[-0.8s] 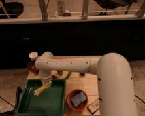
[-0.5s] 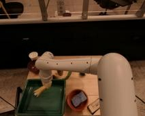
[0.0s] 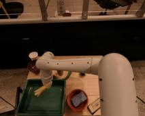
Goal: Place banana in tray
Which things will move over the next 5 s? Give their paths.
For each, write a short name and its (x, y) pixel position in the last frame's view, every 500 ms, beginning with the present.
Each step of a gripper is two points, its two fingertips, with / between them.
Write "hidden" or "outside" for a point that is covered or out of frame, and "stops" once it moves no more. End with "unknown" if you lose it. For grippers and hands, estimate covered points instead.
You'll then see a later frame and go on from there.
yellow banana: (43, 90) (43, 90) (44, 90) (46, 91) (48, 91) stops
robot's right gripper: (46, 89)/(45, 87) (48, 91)/(43, 85) (51, 93)/(41, 83) stops

